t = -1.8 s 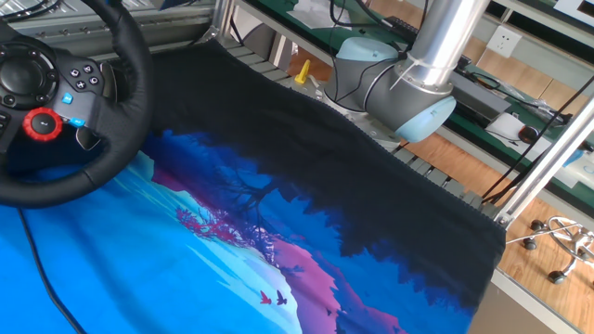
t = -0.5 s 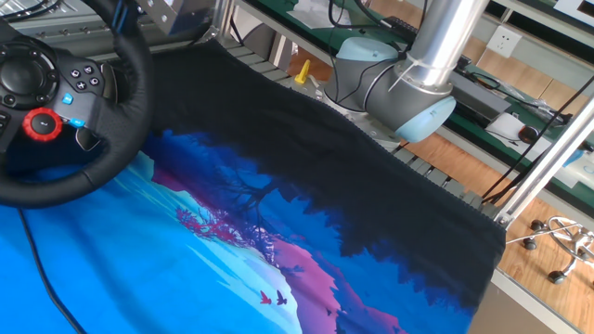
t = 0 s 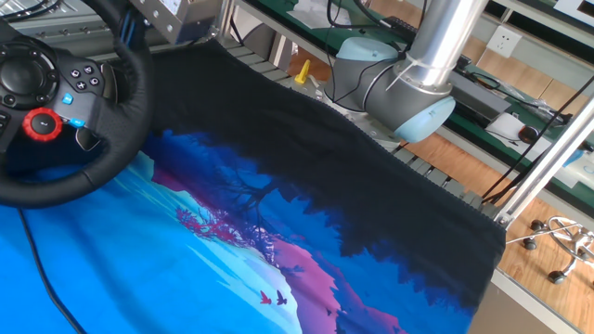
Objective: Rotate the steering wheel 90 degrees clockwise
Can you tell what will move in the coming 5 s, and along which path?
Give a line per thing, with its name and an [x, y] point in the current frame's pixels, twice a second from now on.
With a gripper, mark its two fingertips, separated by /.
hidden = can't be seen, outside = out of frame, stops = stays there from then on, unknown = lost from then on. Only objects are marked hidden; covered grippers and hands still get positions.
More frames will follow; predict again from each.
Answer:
robot gripper: [122, 42]/[127, 45] [124, 45]/[130, 47] [127, 42]/[133, 45] [131, 40]/[136, 43] [128, 49]/[134, 52] [129, 55]/[135, 58] [133, 17]/[139, 20] outside outside outside outside

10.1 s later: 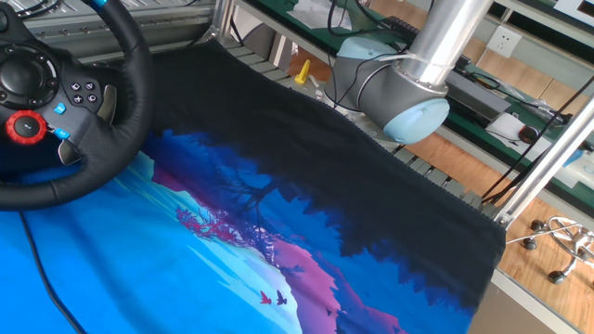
black steering wheel: [37, 87] [37, 87] [37, 87] [37, 87] [37, 87] [40, 106] [38, 94] [37, 88] stops

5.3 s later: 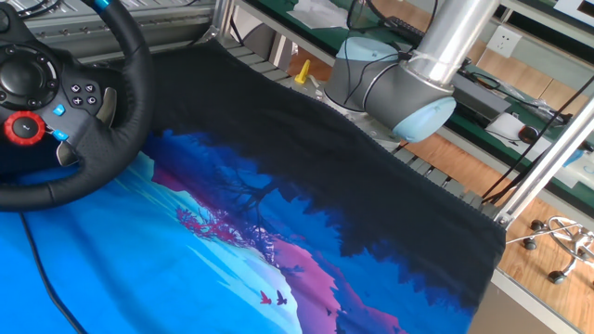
robot gripper: outside outside [157, 9]/[162, 13] [187, 11]/[193, 14] [185, 41]/[190, 45] [152, 74]/[157, 78] [116, 100]/[121, 103] [95, 112]/[101, 116] [100, 119]/[106, 122] [105, 121]/[111, 124] [100, 124]/[106, 127]

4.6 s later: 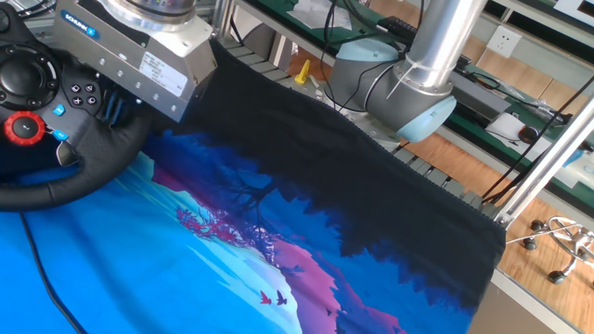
robot gripper: [106, 122]/[111, 124] [99, 125]/[104, 127] [103, 126]/[108, 129] [109, 128]/[114, 130] [107, 127]/[112, 130] [96, 129]/[101, 132] [84, 131]/[90, 133] [100, 130]/[106, 133] [110, 129]/[116, 131] [102, 128]/[107, 130] [92, 129]/[98, 131]

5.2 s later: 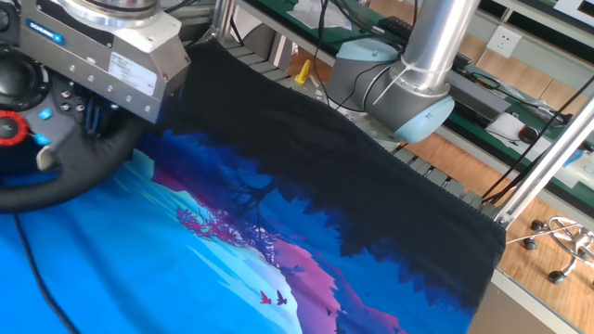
robot gripper: [88, 129]/[94, 132] [61, 125]/[67, 127] [71, 111]/[77, 114] [85, 97]/[91, 100] [88, 90]/[94, 93] [83, 87]/[89, 90] [80, 94]/[86, 96] [76, 101]/[81, 103] [64, 102]/[70, 105] [62, 94]/[68, 96] [70, 91]/[76, 94]

